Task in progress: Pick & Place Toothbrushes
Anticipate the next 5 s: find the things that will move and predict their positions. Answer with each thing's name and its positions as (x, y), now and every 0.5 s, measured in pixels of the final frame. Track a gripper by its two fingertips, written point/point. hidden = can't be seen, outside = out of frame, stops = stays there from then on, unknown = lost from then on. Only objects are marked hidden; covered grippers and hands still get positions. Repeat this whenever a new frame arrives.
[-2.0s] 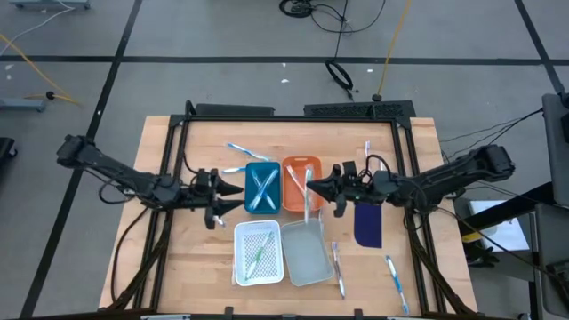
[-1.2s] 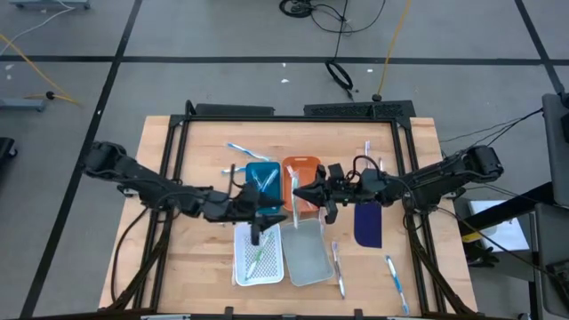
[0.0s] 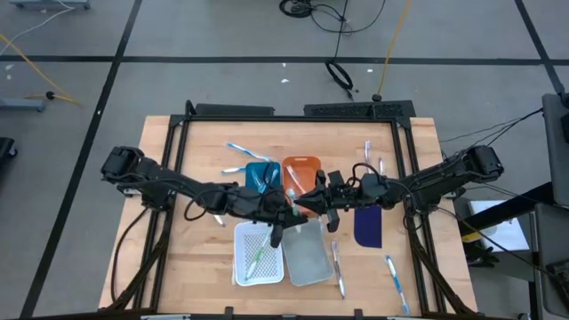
green and white toothbrush: (294, 211) (293, 213) (278, 217) (264, 221) (263, 237) (264, 247) (257, 251) (257, 253) (257, 253) (260, 254) (262, 254)
robot's left gripper: (307, 221)/(307, 221) (304, 222)/(304, 222) (293, 215)/(293, 215) (271, 234)/(271, 234) (273, 255)/(274, 255) (274, 252)/(274, 253) (265, 249)/(265, 249) (262, 256)/(262, 256) (259, 260)/(260, 260) (257, 257)/(259, 258) (255, 256)/(261, 260)
robot's right gripper: (294, 199)/(294, 199) (295, 209)/(294, 205) (299, 221)/(296, 215) (302, 212)/(300, 207) (307, 207)/(306, 202) (308, 207)/(306, 202) (316, 204)/(315, 199) (325, 202)/(323, 197) stops

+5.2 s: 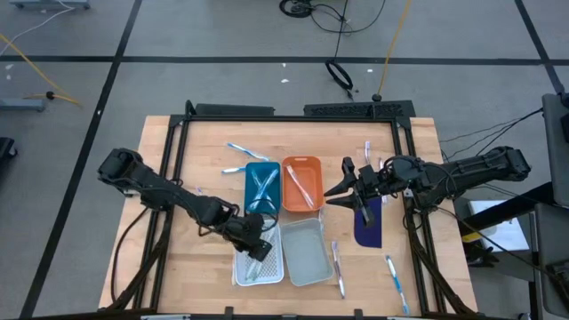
robot's left gripper: (258, 251)/(264, 255) (246, 221)/(251, 223) (216, 210)/(222, 211) (209, 211)/(214, 211) (199, 209)/(205, 208) (201, 214)/(213, 211) (209, 219)/(221, 215) (206, 211)/(218, 206) (202, 207)/(215, 202) stops

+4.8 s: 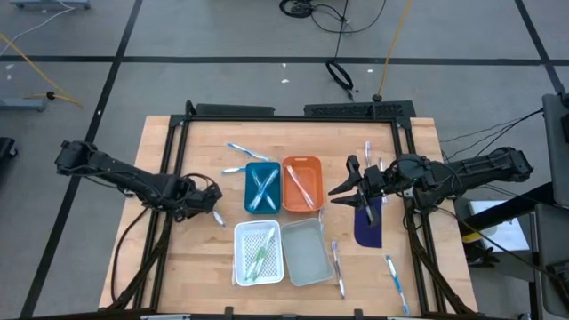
purple and white toothbrush: (210, 206) (210, 206) (208, 208) (206, 209) (210, 208) (219, 207) (224, 196) (228, 188) (232, 179) (241, 179) (251, 181)
robot's left gripper: (202, 210)/(214, 204) (201, 211)/(213, 205) (203, 209)/(208, 207) (205, 206)/(206, 206) (209, 204)/(209, 204) (220, 207)/(220, 207) (230, 192)/(230, 192) (239, 178)/(239, 178) (235, 180)/(235, 180) (234, 168)/(234, 168) (238, 171)/(238, 171)

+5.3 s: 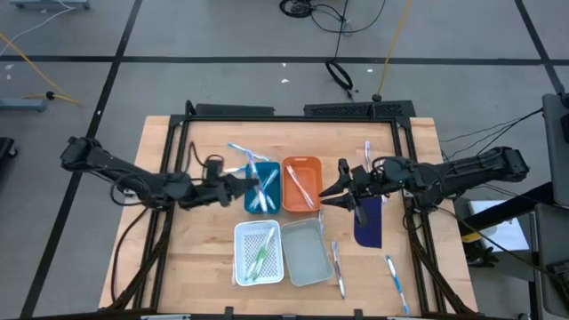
purple and white toothbrush: (257, 182) (288, 196) (305, 200) (310, 198) (311, 196) (310, 195) (312, 193) (334, 216) (337, 228) (322, 231) (309, 239)
robot's left gripper: (259, 181)/(259, 181) (291, 198)/(291, 198) (309, 202)/(309, 202) (311, 198)/(311, 198) (312, 197)/(312, 197) (311, 197)/(312, 199) (299, 201)/(303, 212) (260, 184)/(269, 196) (251, 182)/(261, 195) (248, 184)/(255, 197) (234, 184)/(237, 197)
robot's right gripper: (321, 201)/(320, 196) (314, 196)/(311, 186) (309, 199)/(304, 184) (308, 193)/(304, 183) (306, 186)/(305, 185) (305, 185)/(305, 185) (305, 185)/(305, 185) (321, 210)/(321, 210) (332, 225)/(332, 224) (313, 227)/(313, 226) (297, 232)/(297, 232)

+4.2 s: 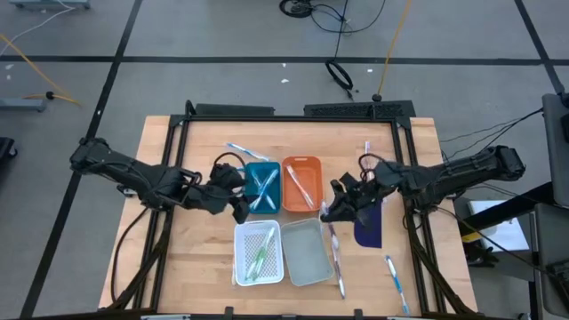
purple and white toothbrush: (330, 226) (317, 234) (304, 242) (307, 248) (308, 250) (309, 250) (309, 251) (306, 254) stops
robot's left gripper: (251, 182)/(259, 196) (243, 184)/(248, 196) (230, 185)/(232, 197) (227, 188)/(227, 200) stops
robot's right gripper: (322, 220)/(322, 219) (305, 229)/(305, 228) (295, 237)/(295, 236) (298, 241)/(299, 241) (300, 244)/(301, 243) (302, 244)/(303, 243) (302, 245)/(302, 244) (300, 247)/(304, 243) (301, 244)/(304, 239) (333, 218)/(335, 217) (356, 182)/(357, 182)

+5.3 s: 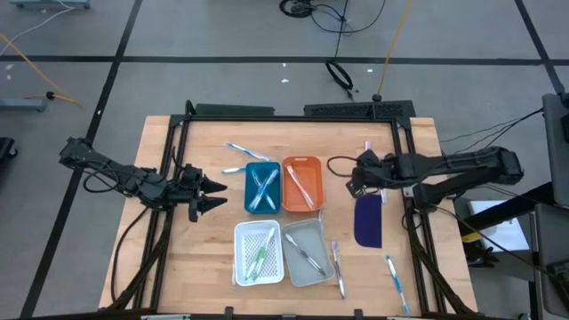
pink and white toothbrush: (369, 164) (369, 164) (369, 164) (369, 164) (368, 164) (367, 162) (364, 154) (362, 147) (347, 152) (335, 164) (367, 184)
robot's right gripper: (361, 174)/(363, 173) (364, 167)/(374, 164) (362, 162)/(374, 159) (363, 160)/(374, 158) (364, 164)/(374, 162) (364, 164)/(368, 163) (365, 160)/(365, 160) (359, 147)/(360, 147) (345, 152)/(345, 151) (335, 167)/(334, 167) (361, 190)/(361, 189)

